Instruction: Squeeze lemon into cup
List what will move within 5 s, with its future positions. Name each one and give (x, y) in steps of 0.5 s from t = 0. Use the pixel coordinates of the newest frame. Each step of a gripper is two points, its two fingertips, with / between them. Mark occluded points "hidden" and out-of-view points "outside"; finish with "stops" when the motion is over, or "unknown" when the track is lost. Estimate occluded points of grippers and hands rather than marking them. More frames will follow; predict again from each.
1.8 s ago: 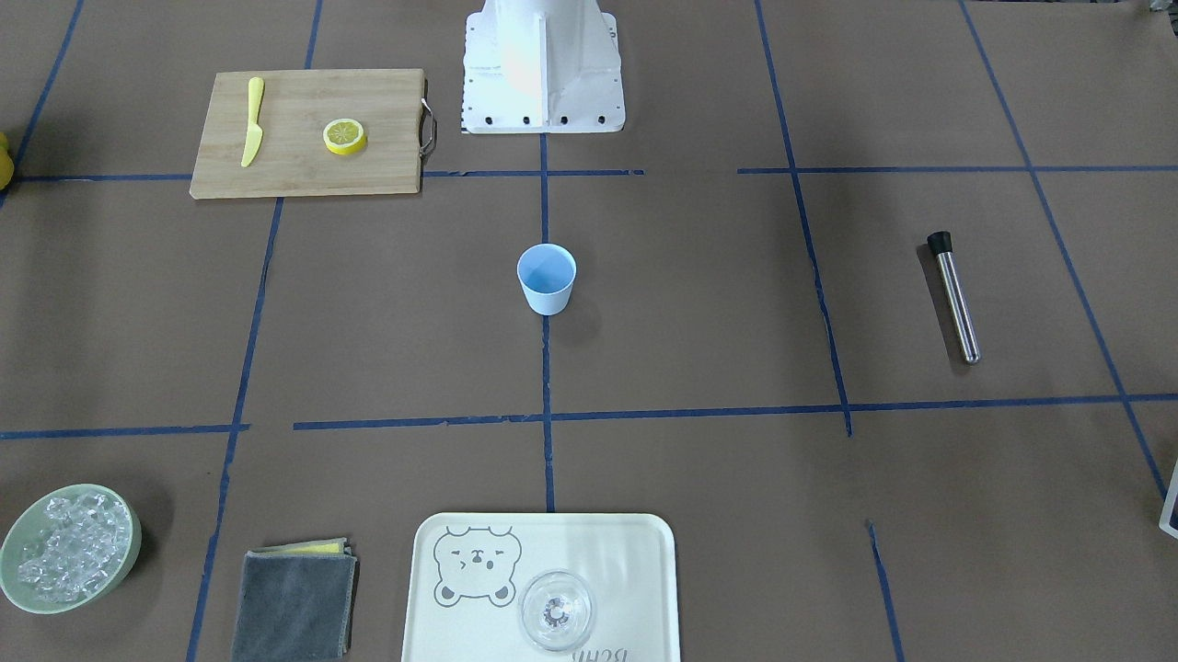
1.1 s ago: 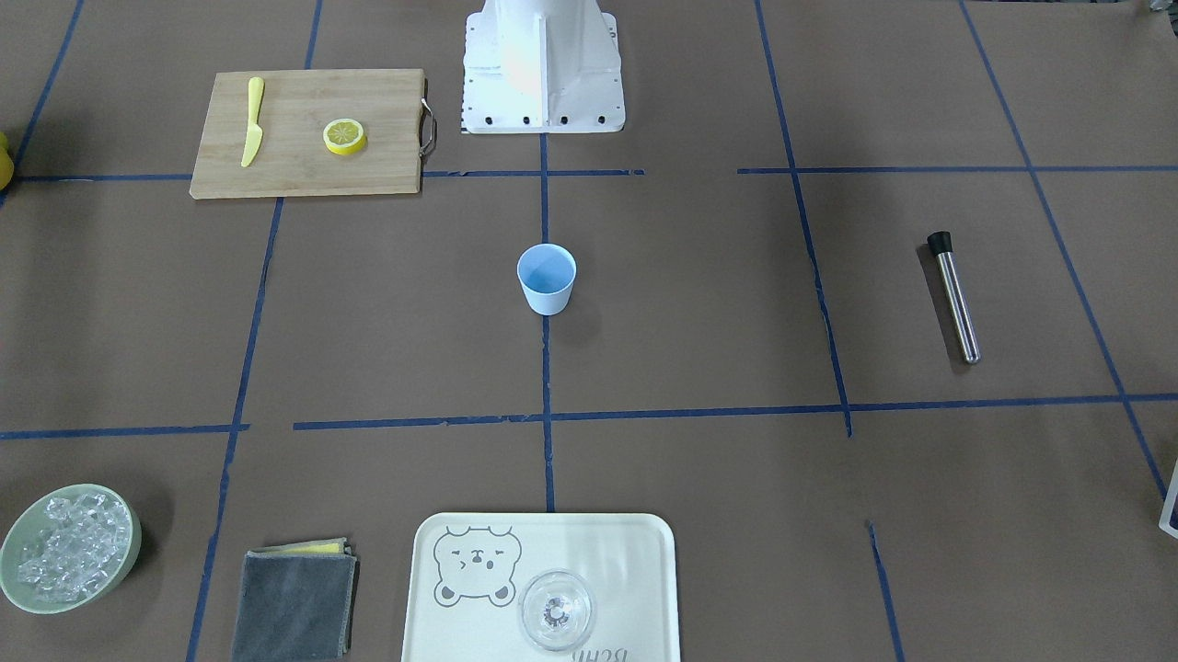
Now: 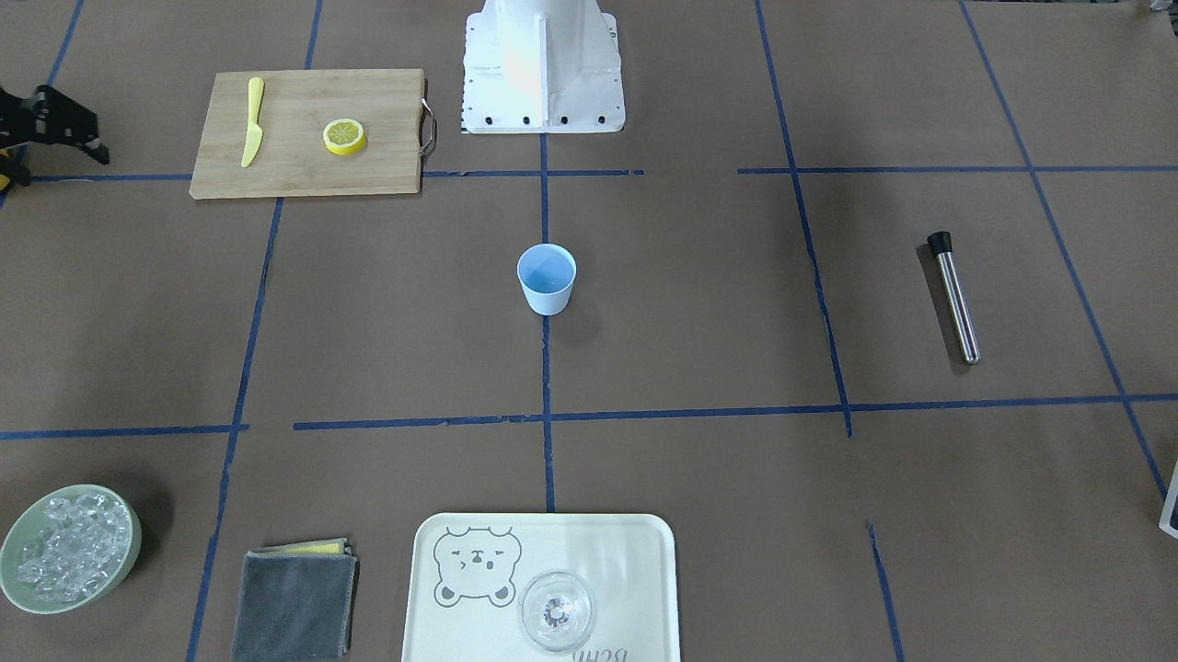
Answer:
robot's right gripper: (103, 160)/(30, 180) (287, 130)/(222, 144) (368, 117)/(309, 124) (372, 131)/(315, 135) (368, 140)/(312, 141) (366, 142)/(311, 143) (366, 140)/(314, 141) (366, 138)/(320, 139) (366, 134)/(328, 136) (363, 128)/(334, 130) (355, 122)/(325, 123)

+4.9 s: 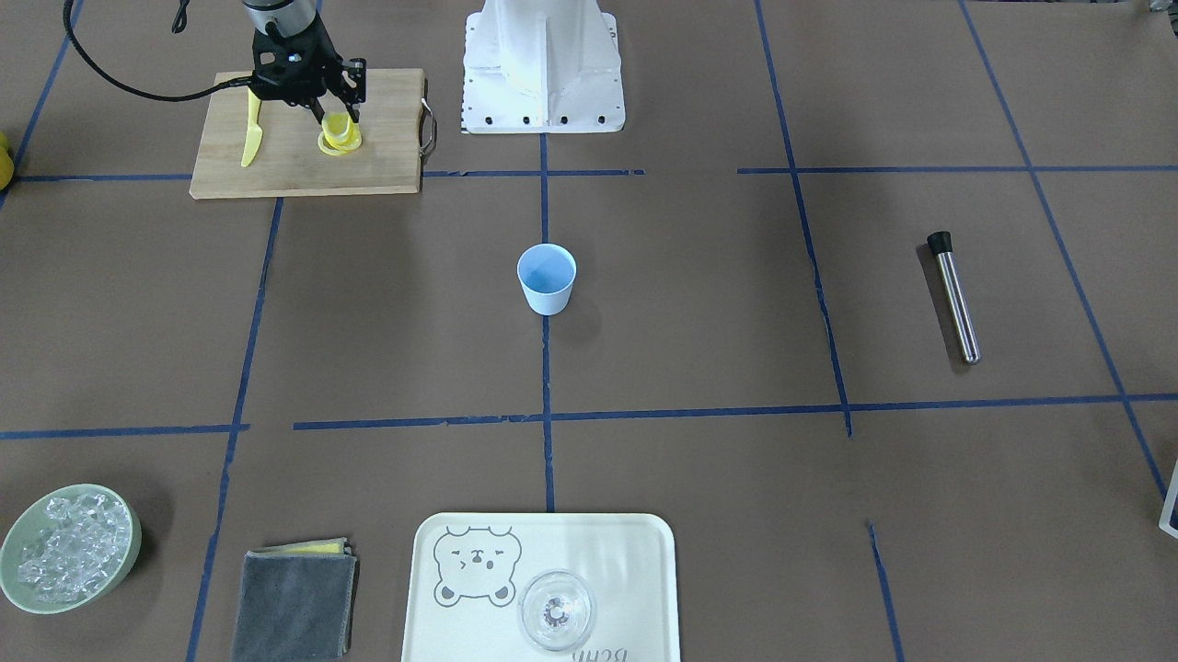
yellow lemon piece: (337, 127) (337, 117) (351, 118) (396, 141) (441, 164) (477, 194) (510, 227) (543, 260) (545, 271) (545, 281) (545, 287)
robot's left gripper: outside outside outside outside outside outside outside outside outside outside/(1147, 201) (1103, 273)/(1038, 256)
robot's right gripper: (356, 123)/(326, 124) (352, 114)/(322, 116) (355, 103)/(325, 107) (386, 102)/(354, 107) (454, 147)/(420, 152) (530, 216)/(495, 217) (562, 251)/(526, 250) (569, 260)/(533, 258) (576, 260)/(519, 258) (530, 261)/(467, 257) (330, 266)/(263, 268)

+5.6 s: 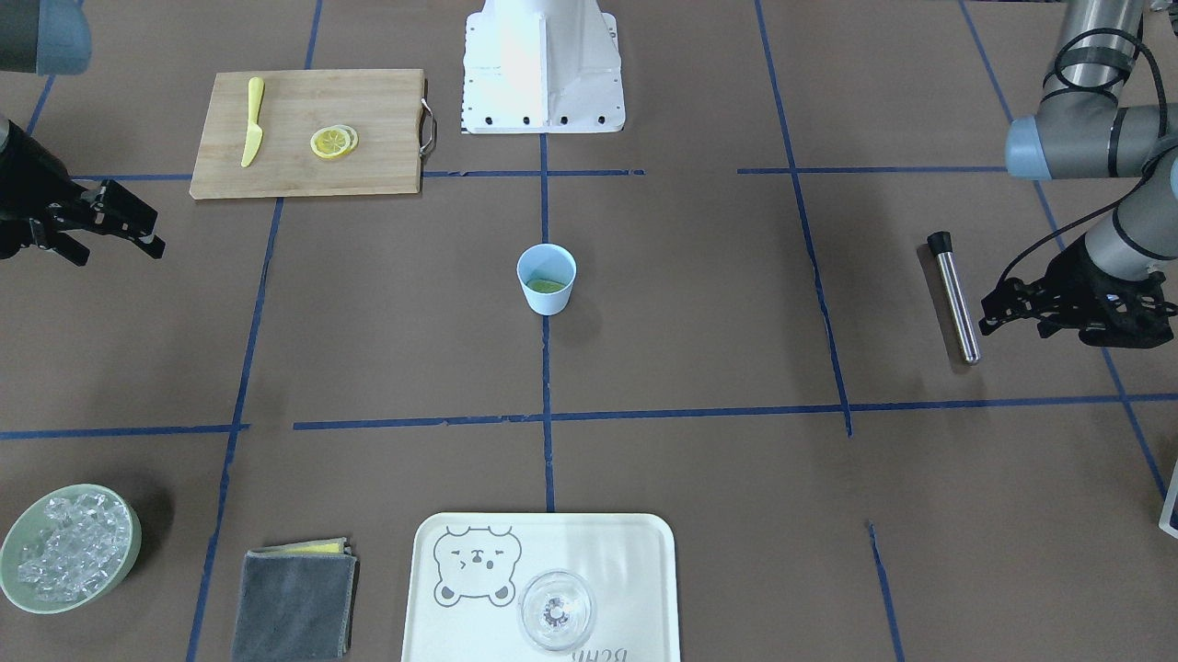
steel muddler with black tip: (953, 296) (955, 295) (956, 295) (957, 294) (855, 258) (727, 213) (631, 196) (584, 203) (538, 210) (534, 229) (538, 242)
robot's left gripper: (1039, 330)/(984, 327) (993, 333)/(943, 332) (978, 333)/(940, 332) (968, 333)/(950, 332) (922, 298)/(903, 291) (726, 244)/(707, 229) (579, 203)/(562, 184) (532, 206)/(512, 192) (533, 212)/(512, 199) (539, 226)/(517, 214) (545, 247)/(523, 237)
robot's right gripper: (161, 254)/(90, 261) (152, 252)/(82, 258) (152, 252)/(82, 258) (153, 251)/(83, 257) (143, 249)/(74, 255) (137, 255)/(68, 260) (126, 259)/(58, 262) stops

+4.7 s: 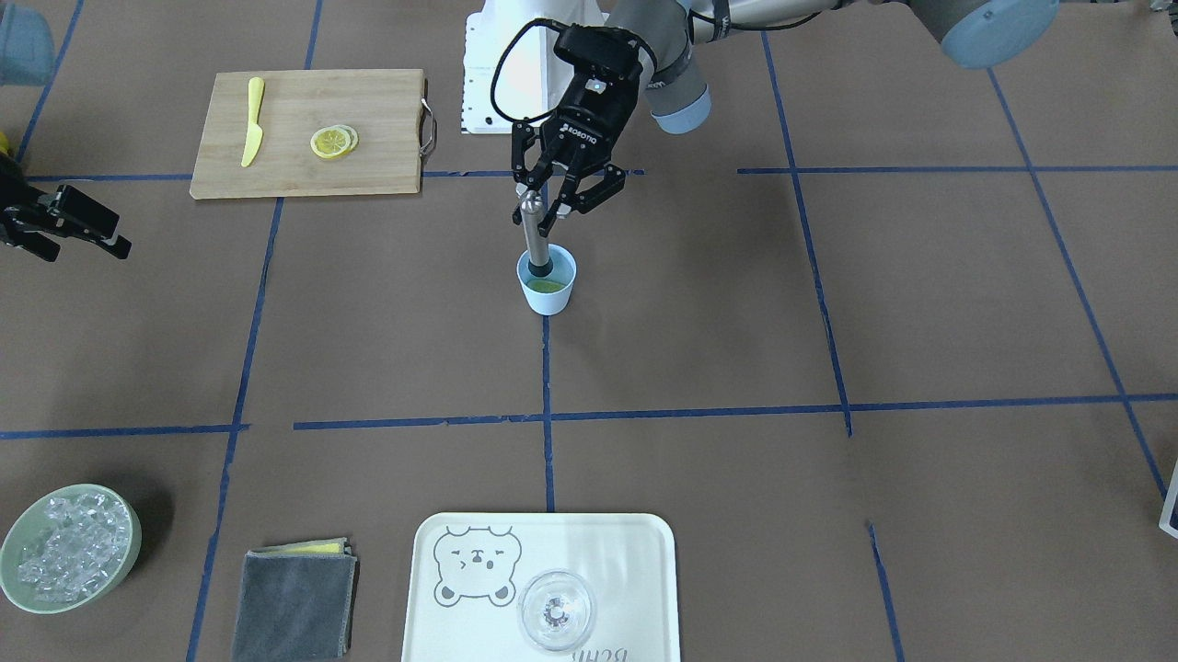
steel muddler with black tip: (536, 235) (539, 245) (541, 254) (543, 259) (543, 258) (554, 248) (578, 228) (601, 209) (742, 258) (890, 311) (967, 332)
robot's left gripper: (541, 233)/(519, 222) (548, 255)/(526, 245) (549, 264)/(529, 255) (548, 262)/(528, 253) (548, 261)/(528, 253) (541, 249)/(521, 240) (517, 164)/(495, 151) (600, 191)/(576, 180) (741, 304)/(717, 296) (898, 357)/(872, 351) (1010, 351)/(985, 346)
robot's right gripper: (125, 253)/(58, 256) (126, 252)/(60, 256) (126, 253)/(60, 256) (127, 255)/(60, 257) (126, 255)/(59, 258) (127, 255)/(60, 257) (127, 254)/(60, 257) (126, 257)/(59, 260) (115, 259)/(48, 261) (93, 257)/(24, 258) (21, 249)/outside

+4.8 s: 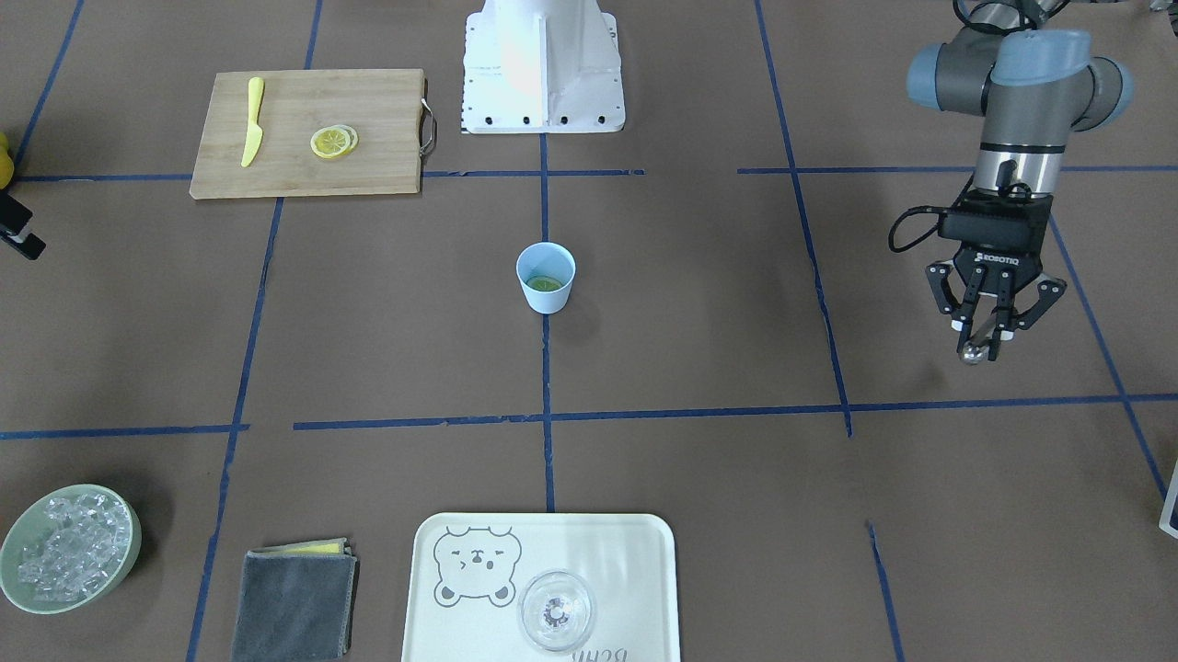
steel muddler with black tip: (976, 342) (955, 318) (935, 293) stops
robot's left gripper: (984, 359)/(959, 353) (986, 326)/(964, 323) (951, 317)/(933, 318) (951, 326)/(933, 327) (950, 327)/(932, 326) (952, 327)/(933, 327) (973, 324)/(919, 321) (1102, 317)/(1032, 304) outside outside outside
robot's right gripper: (42, 255)/outside (14, 247)/outside (14, 247)/outside (16, 248)/outside (14, 249)/outside (14, 250)/outside (15, 250)/outside outside outside outside outside

